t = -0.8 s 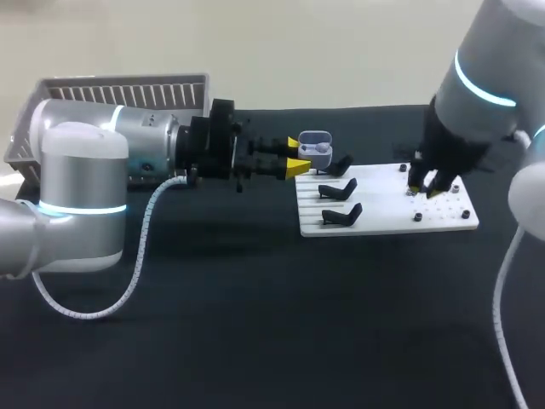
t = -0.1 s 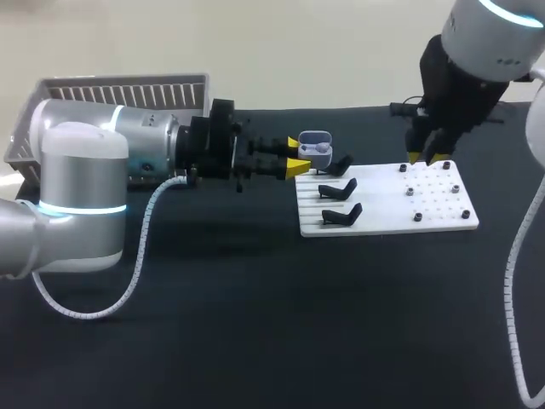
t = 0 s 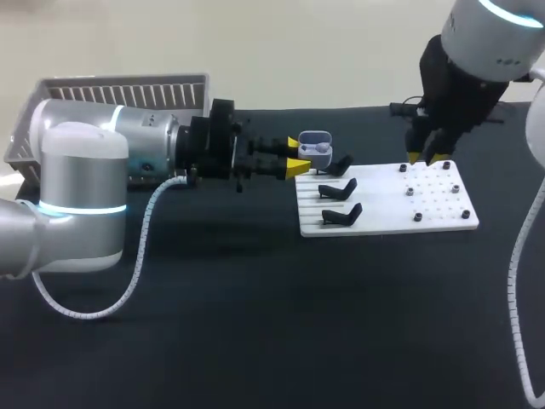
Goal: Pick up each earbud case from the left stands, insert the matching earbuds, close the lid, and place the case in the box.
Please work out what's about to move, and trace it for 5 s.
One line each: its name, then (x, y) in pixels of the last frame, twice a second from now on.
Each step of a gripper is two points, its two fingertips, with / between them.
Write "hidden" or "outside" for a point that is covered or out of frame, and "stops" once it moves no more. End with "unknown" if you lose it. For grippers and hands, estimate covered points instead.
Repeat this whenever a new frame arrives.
robot's right gripper: (415, 161)/(427, 161) (377, 134)/(389, 133) (322, 128)/(333, 125) (309, 141)/(320, 138) (305, 137)/(316, 133) (304, 139)/(314, 136) (305, 143)/(315, 139) (305, 144)/(315, 141) (307, 146)/(317, 142) (296, 140)/(323, 133) (313, 109)/(371, 108)

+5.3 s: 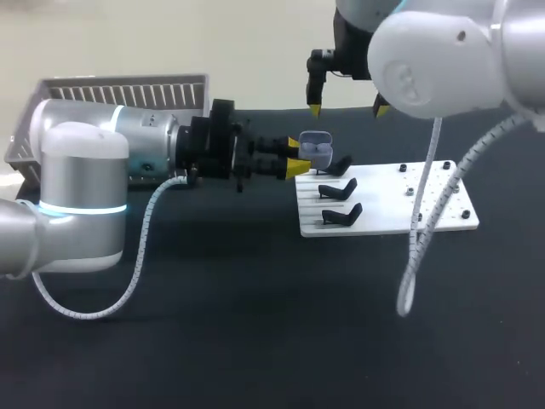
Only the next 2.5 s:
lavender earbud case: (315, 151) (315, 151) (311, 149) (306, 146) (301, 144) (227, 122)
robot's left gripper: (309, 153)/(309, 166) (309, 153)/(309, 166) (309, 153)/(309, 166) (309, 153)/(309, 166) (294, 145)/(296, 157) (218, 124)/(223, 136)
robot's right gripper: (320, 112)/(375, 113) (320, 127)/(374, 126) (318, 136)/(373, 133) (329, 108)/(387, 105) (339, 96)/(400, 93) (351, 119)/(412, 116)

